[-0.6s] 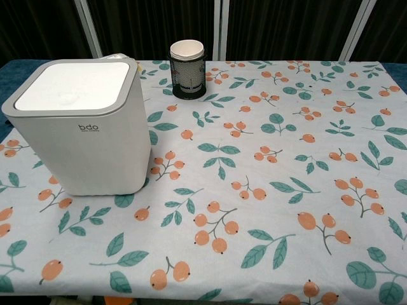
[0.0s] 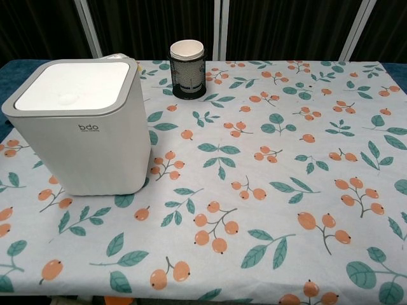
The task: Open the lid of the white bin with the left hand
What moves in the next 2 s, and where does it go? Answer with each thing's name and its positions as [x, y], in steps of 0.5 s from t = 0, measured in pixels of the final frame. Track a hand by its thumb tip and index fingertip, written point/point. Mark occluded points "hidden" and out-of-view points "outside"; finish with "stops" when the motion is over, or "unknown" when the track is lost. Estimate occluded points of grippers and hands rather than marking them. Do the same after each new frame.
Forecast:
white bin with hinged lid: [84, 125] [84, 125] [88, 119] [86, 103] [86, 104]
left black robot hand: outside [1, 170]/[64, 95] [14, 173]/[76, 102] outside outside

